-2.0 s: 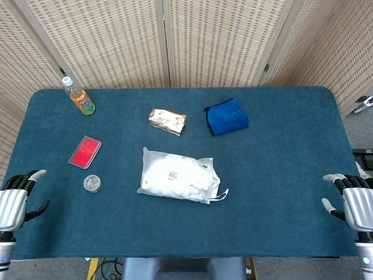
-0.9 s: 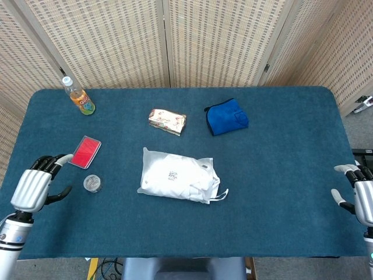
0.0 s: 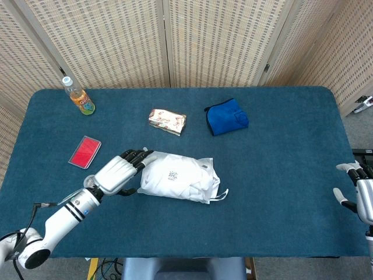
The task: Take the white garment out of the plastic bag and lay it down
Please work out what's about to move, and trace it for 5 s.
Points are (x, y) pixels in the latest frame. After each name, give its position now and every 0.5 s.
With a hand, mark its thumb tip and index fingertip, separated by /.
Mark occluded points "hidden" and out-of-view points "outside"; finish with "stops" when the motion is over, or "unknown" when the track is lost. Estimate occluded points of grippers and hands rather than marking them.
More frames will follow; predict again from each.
translucent plastic bag with QR code: (177, 176) (177, 176) (177, 176) (177, 177) (174, 180) (175, 180) (181, 180) (190, 185) stops
white garment with straps: (181, 178) (181, 178) (181, 178) (181, 178) (182, 180) (183, 180) (189, 179) (198, 184) (200, 184) (199, 185) (196, 186)
left robot hand: (136, 190)/(156, 157) (152, 192)/(176, 162) (161, 195)/(184, 167) (162, 192)/(181, 166) (164, 190)/(173, 171) (166, 187)/(173, 168) (170, 187)/(175, 168) (175, 191)/(182, 171) stops
right robot hand: (335, 189)/(336, 167) (335, 190)/(337, 167) (337, 191)/(339, 169) (336, 191)/(338, 169) (325, 190)/(326, 169) (298, 184)/(294, 166) (273, 183)/(268, 168) (254, 181)/(247, 167) (242, 180)/(235, 167) (237, 183)/(227, 166) (231, 184)/(219, 164)

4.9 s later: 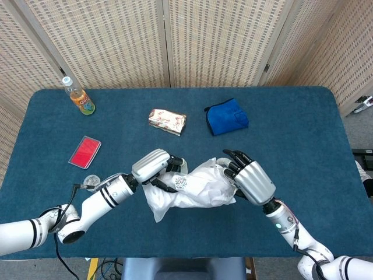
left robot hand: (177, 191)/(185, 172) (174, 188)/(184, 170) (162, 181)/(174, 157) (150, 190)/(159, 173) (149, 207)/(158, 200) (168, 212)/(165, 207) (180, 208)/(169, 203) (175, 205)/(166, 203) (173, 207)/(162, 204) stops
right robot hand: (231, 184)/(218, 163) (230, 183)/(225, 166) (228, 182)/(221, 168) stops

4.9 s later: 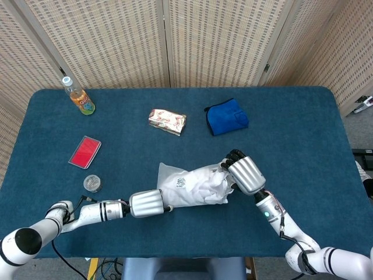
translucent plastic bag with QR code: (191, 186) (189, 187) (187, 187) (187, 187) (185, 187) (179, 184) (169, 179) (160, 174) (157, 173) (158, 171) (160, 171)
white garment with straps: (198, 186) (197, 186) (196, 186) (196, 186) (198, 186) (201, 183) (210, 177) (226, 172) (250, 168) (246, 168) (238, 173)
left robot hand: (173, 208)/(163, 205) (171, 208)/(164, 204) (171, 208)/(164, 204) (171, 207)/(164, 203) (167, 205)/(160, 201) (158, 199)/(152, 195) (146, 190)/(140, 187) (137, 186)/(130, 183) (132, 185)/(126, 183) (134, 185)/(127, 183) (128, 190)/(134, 180)
right robot hand: (228, 180)/(221, 167) (229, 180)/(221, 166) (229, 179)/(220, 166) (229, 179)/(220, 166) (232, 178)/(223, 164) (239, 174)/(232, 159) (254, 168)/(248, 152) (281, 159)/(276, 142) (311, 149)/(307, 130) (291, 148)/(286, 129) (260, 165)/(250, 136)

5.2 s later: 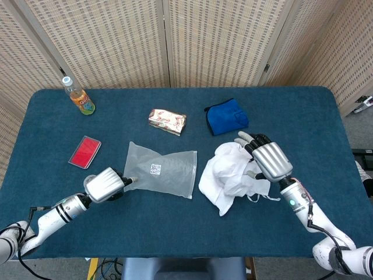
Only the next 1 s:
left robot hand: (124, 192)/(138, 179) (109, 182)/(121, 155) (79, 181)/(80, 150)
right robot hand: (247, 173)/(235, 140) (270, 167)/(263, 127) (305, 178)/(307, 142)

